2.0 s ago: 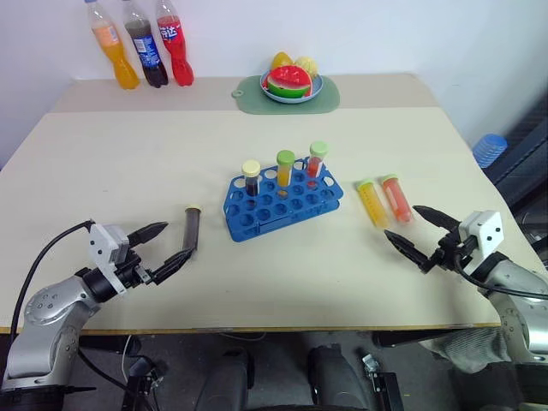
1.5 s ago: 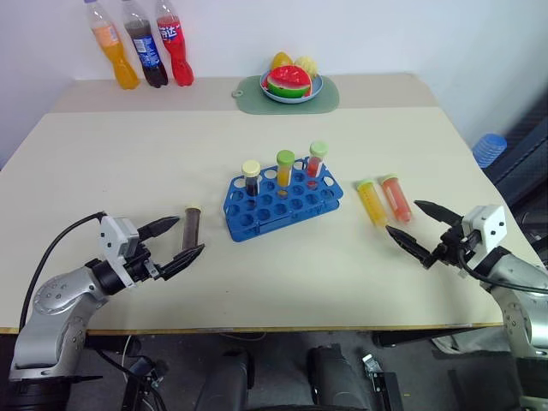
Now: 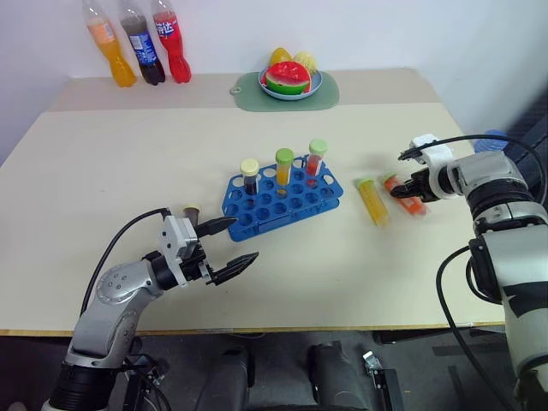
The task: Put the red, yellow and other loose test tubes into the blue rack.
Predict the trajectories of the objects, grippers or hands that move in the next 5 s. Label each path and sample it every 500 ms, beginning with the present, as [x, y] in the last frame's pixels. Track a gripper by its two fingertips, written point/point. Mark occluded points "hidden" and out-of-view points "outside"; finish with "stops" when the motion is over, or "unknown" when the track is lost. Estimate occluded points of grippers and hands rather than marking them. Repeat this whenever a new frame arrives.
red test tube with green cap: [405, 195] [382, 155] [349, 153] [329, 169] [322, 170] [324, 168] [322, 179] [325, 183] [329, 184] stops
yellow test tube with green cap: [372, 203] [371, 201] [352, 207] [348, 208] hidden [345, 207] [344, 204] [348, 206] [353, 207] [360, 205] [377, 201]
right gripper: [390, 193]/[403, 187] [369, 152]/[386, 144] [338, 145]/[358, 140] [318, 161]/[337, 156] [311, 163]/[330, 158] [314, 161]/[333, 156] [298, 171]/[323, 156] [331, 198]/[358, 175] [342, 202]/[367, 188] [346, 203]/[366, 191] [361, 200]/[375, 189]

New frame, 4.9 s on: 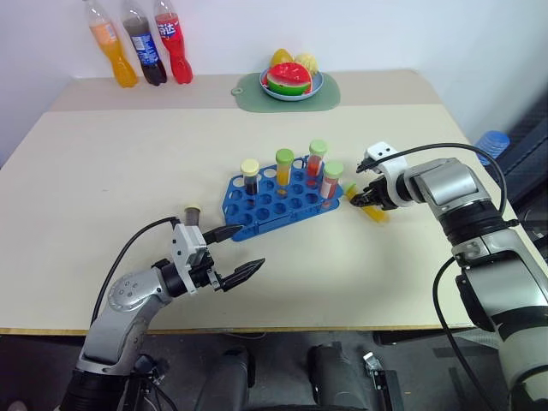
yellow test tube with green cap: [366, 203] [417, 193] [366, 175] [327, 178] [287, 181] [288, 185] [292, 191] [295, 195] [299, 194] [302, 195] [297, 194]
dark test tube with cream cap: [191, 231] [196, 229] [193, 230] [191, 231] [190, 231] [187, 233] [188, 233] [190, 231] [192, 230] [195, 230] [209, 220]
left gripper: [244, 225]/[265, 259] [245, 223]/[265, 256] [242, 223]/[260, 256] [232, 221]/[253, 252] [222, 219]/[246, 248] [219, 217]/[244, 246] [201, 207]/[229, 225] [182, 198]/[205, 199] [186, 205]/[206, 207] [190, 214]/[204, 214] [213, 198]/[222, 204]
right gripper: [350, 202]/[364, 191] [406, 191]/[417, 182] [351, 168]/[372, 159] [312, 170]/[333, 162] [273, 172]/[293, 164] [274, 179]/[297, 173] [280, 203]/[304, 182] [318, 244]/[332, 205] [329, 264]/[339, 222] [330, 272]/[342, 229] [329, 265]/[343, 224]

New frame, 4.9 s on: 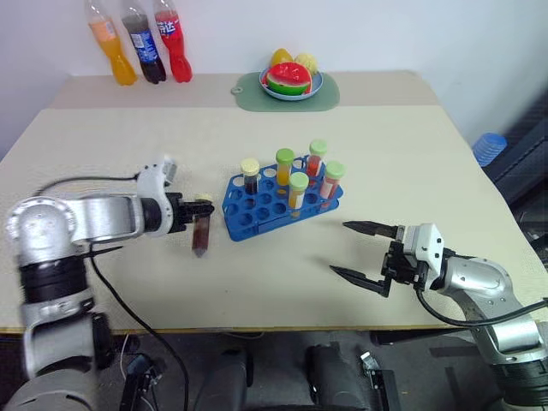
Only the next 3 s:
dark test tube with cream cap: [201, 225] [240, 197] [267, 183] [270, 188] [266, 196] [264, 203] [264, 204]
left gripper: [206, 204]/[214, 209] [241, 176]/[252, 182] [265, 162]/[278, 170] [269, 169]/[281, 178] [264, 180]/[283, 195] [248, 190]/[275, 215] [211, 204]/[234, 230]
right gripper: [329, 265]/[342, 223] [329, 262]/[347, 224] [329, 260]/[352, 225] [328, 260]/[353, 227] [327, 260]/[351, 226] [332, 257]/[357, 225] [347, 248]/[375, 223]

